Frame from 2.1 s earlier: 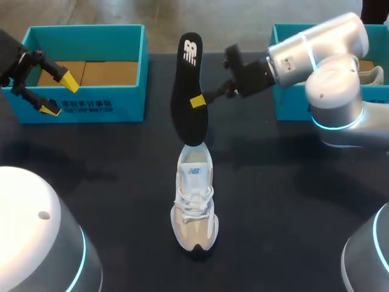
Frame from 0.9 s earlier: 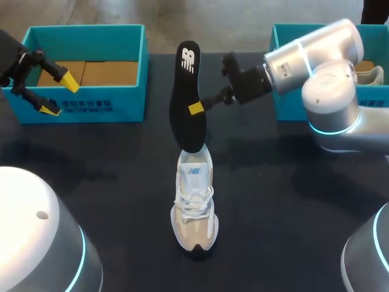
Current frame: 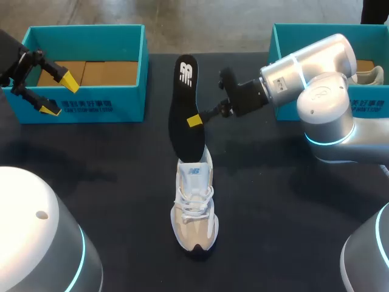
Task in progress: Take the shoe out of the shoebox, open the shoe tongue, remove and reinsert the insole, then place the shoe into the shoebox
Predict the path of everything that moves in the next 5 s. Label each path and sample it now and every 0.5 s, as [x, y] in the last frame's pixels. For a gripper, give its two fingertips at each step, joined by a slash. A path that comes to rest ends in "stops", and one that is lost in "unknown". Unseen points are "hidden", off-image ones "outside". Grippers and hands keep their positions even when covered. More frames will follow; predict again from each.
black insole with white logo: [187, 112] [188, 116] [190, 120] [191, 125] [191, 129] [193, 131] [194, 133] [192, 138] [193, 142] [191, 146] [189, 151]
robot's right gripper: [189, 122]/[189, 122] [190, 128]/[191, 128] [192, 132]/[192, 132] [193, 134]/[193, 134] [193, 141]/[194, 141] [195, 141]/[196, 141] [197, 142]/[197, 142] [193, 148]/[193, 148] [197, 152]/[197, 151] [194, 155]/[194, 155] [192, 159]/[192, 159]

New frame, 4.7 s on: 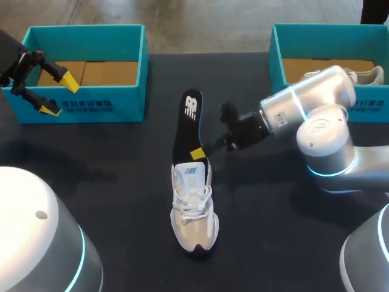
black insole with white logo: [190, 147] [189, 153] [189, 155] [188, 157] stops
robot's right gripper: [193, 156]/[193, 156] [192, 162]/[192, 162] [191, 166]/[191, 165] [190, 169]/[190, 169] [191, 168]/[191, 168] [191, 168]/[191, 168] [190, 166]/[191, 164] [191, 163]/[192, 159] [189, 156]/[191, 152] [189, 153]/[190, 150] [188, 152]/[188, 152]

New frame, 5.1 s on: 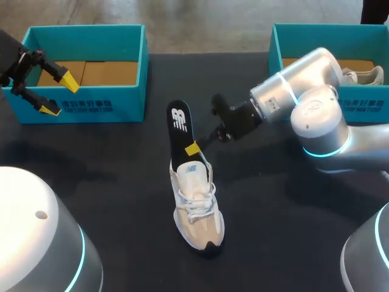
black insole with white logo: [188, 159] [188, 162] [189, 166] [189, 169] [189, 171] [190, 174] [188, 173] [190, 173] [190, 173] [190, 175] [190, 178]
robot's right gripper: [187, 152]/[187, 152] [188, 155]/[188, 155] [189, 160]/[189, 160] [189, 164]/[189, 164] [188, 165]/[188, 165] [190, 170]/[190, 170] [188, 167]/[188, 167] [187, 163]/[188, 160] [185, 156]/[186, 154] [186, 155]/[186, 155] [187, 158]/[187, 158]

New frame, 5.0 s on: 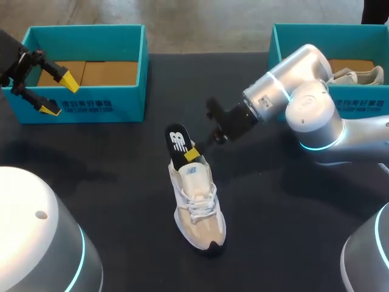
black insole with white logo: [190, 178] [191, 183] [191, 186] [192, 185] [193, 186] [193, 188] [193, 190] [193, 193] [194, 193] [195, 194] [196, 197]
robot's right gripper: [187, 158]/[187, 158] [188, 164]/[189, 164] [188, 171]/[188, 170] [186, 167]/[188, 164] [185, 157]/[187, 155] [185, 152]/[185, 152] [186, 160]/[186, 159] [187, 166]/[187, 165] [184, 161]/[186, 157] [183, 155]/[184, 153] [185, 159]/[185, 159]

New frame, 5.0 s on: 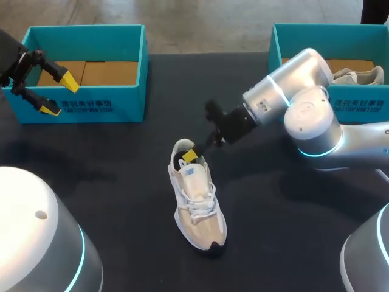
robot's right gripper: [185, 159]/[185, 159] [185, 162]/[185, 162] [181, 160]/[185, 155] [180, 158]/[185, 150] [180, 155]/[185, 147] [181, 149]/[187, 141] [186, 157]/[195, 150] [187, 156]/[198, 151] [187, 149]/[198, 146] [189, 149]/[197, 146] [184, 153]/[197, 147]

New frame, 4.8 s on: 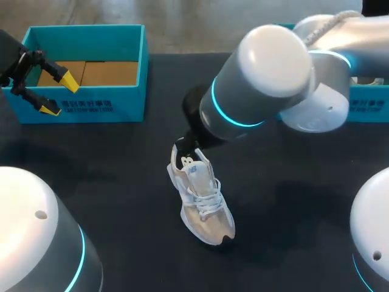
robot's right gripper: [187, 151]/[199, 146] [178, 157]/[190, 150] [175, 157]/[187, 151] [171, 161]/[180, 156] [176, 159]/[183, 155] [178, 157]/[184, 154] [181, 157]/[187, 153] [181, 157]/[187, 154] [182, 165]/[187, 162] [182, 160]/[182, 160] [182, 155]/[182, 155]

